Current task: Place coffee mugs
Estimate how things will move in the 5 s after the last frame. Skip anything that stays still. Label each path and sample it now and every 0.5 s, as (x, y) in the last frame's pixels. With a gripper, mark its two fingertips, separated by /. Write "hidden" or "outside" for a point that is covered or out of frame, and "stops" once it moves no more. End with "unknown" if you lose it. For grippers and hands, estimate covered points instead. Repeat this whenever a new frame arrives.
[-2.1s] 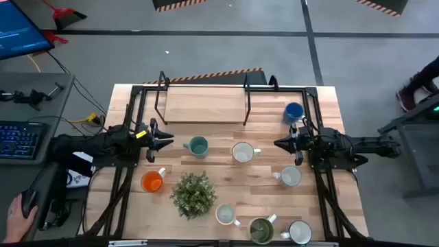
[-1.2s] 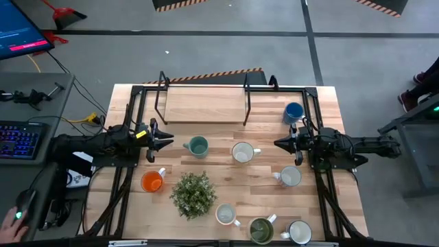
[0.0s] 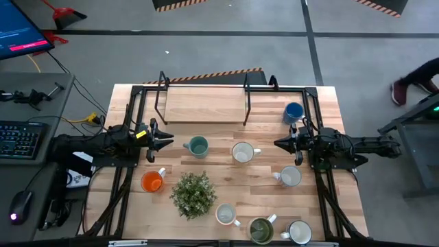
robot's left gripper: (174, 137)/(174, 141) (174, 137)/(174, 141) (174, 137)/(174, 141) (174, 137)/(174, 141) (171, 134)/(171, 138) (170, 131)/(170, 135) (171, 132)/(171, 136) (167, 124)/(168, 129) (161, 114)/(162, 119) (171, 116)/(172, 121) (158, 141)/(158, 144)
robot's right gripper: (274, 143)/(274, 143) (274, 143)/(274, 143) (274, 143)/(274, 143) (274, 143)/(274, 143) (275, 133)/(275, 132) (275, 133)/(276, 127) stops

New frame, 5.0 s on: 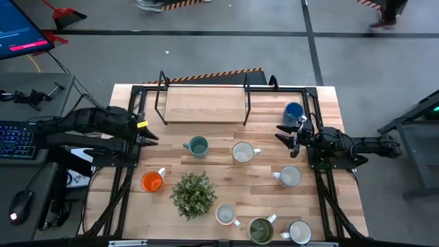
orange mug: (152, 181) (152, 181) (152, 181) (152, 181) (152, 181) (152, 181) (152, 181) (152, 181) (152, 180) (152, 177) (167, 143)
robot's left gripper: (158, 141)/(158, 144) (154, 153)/(153, 157) (150, 166)/(149, 170) (152, 170)/(151, 174) (155, 172)/(155, 176) (154, 169)/(154, 173) (155, 168)/(155, 172) (156, 169)/(156, 173) (159, 170)/(159, 172) (156, 165)/(156, 166) (170, 130)/(170, 131)

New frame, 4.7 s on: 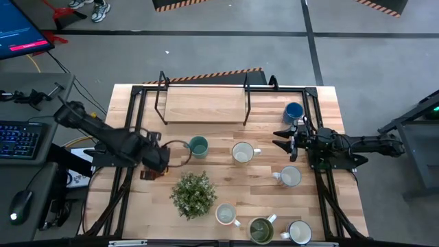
orange mug: (153, 171) (177, 125) (183, 107) (183, 95) (178, 90) (177, 90) (178, 91) stops
robot's left gripper: (161, 156)/(161, 157) (177, 111)/(177, 112) (182, 98)/(182, 98) (183, 86)/(183, 86) (175, 82)/(175, 83) (174, 82)/(174, 82) (175, 82)/(175, 82) (177, 83)/(178, 83) (179, 85)/(179, 86) (178, 85)/(179, 87) (177, 81)/(178, 83)

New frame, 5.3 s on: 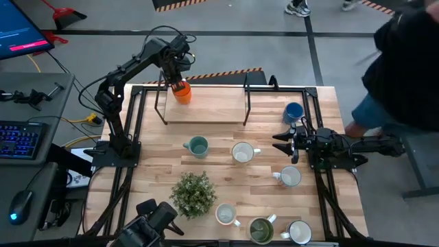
robot's left gripper: (175, 79)/(176, 82) (180, 95)/(181, 97) (160, 130)/(161, 133) (158, 156)/(159, 158) (160, 161)/(161, 163) (162, 158)/(163, 160) (167, 157)/(167, 159) (168, 160)/(168, 163) (171, 153)/(171, 155) (174, 154)/(173, 157) (177, 148)/(177, 151)
robot's right gripper: (272, 144)/(272, 137) (272, 144)/(272, 137) (272, 144)/(272, 137) (272, 145)/(272, 137) (272, 140)/(273, 133) (273, 134)/(275, 127) (281, 117)/(286, 110) (308, 106)/(317, 103) (298, 111)/(306, 107) (293, 107)/(299, 103) (291, 105)/(298, 103)

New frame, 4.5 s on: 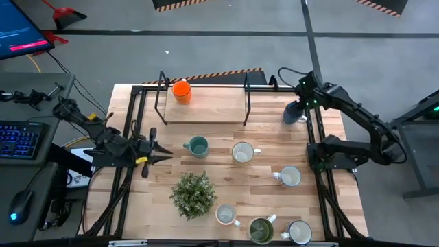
blue mug: (293, 113) (293, 113) (293, 113) (293, 113) (293, 113) (293, 113) (293, 113) (287, 110) (279, 106) (267, 93) (242, 79)
robot's right gripper: (293, 107)/(299, 103) (291, 105)/(298, 103) (292, 105)/(299, 103) (300, 109)/(309, 107) (297, 108)/(306, 107) (294, 113)/(302, 113) (291, 113)/(299, 112) (290, 109)/(290, 109) (284, 108)/(284, 108) (274, 85)/(274, 85) (246, 68)/(246, 68)

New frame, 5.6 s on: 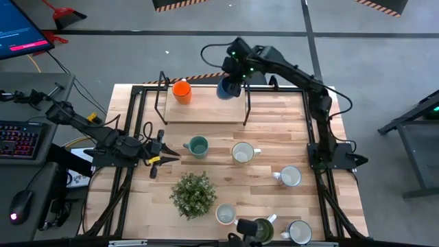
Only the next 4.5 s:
blue mug: (228, 89) (227, 98) (225, 105) (223, 104) stops
robot's right gripper: (228, 82)/(228, 82) (224, 98)/(224, 98) (225, 99)/(225, 99) (223, 98)/(223, 98) (221, 100)/(221, 100) (221, 101)/(221, 101) (221, 102)/(221, 101) (222, 101)/(223, 98) (221, 102)/(222, 96) (223, 96)/(225, 91)

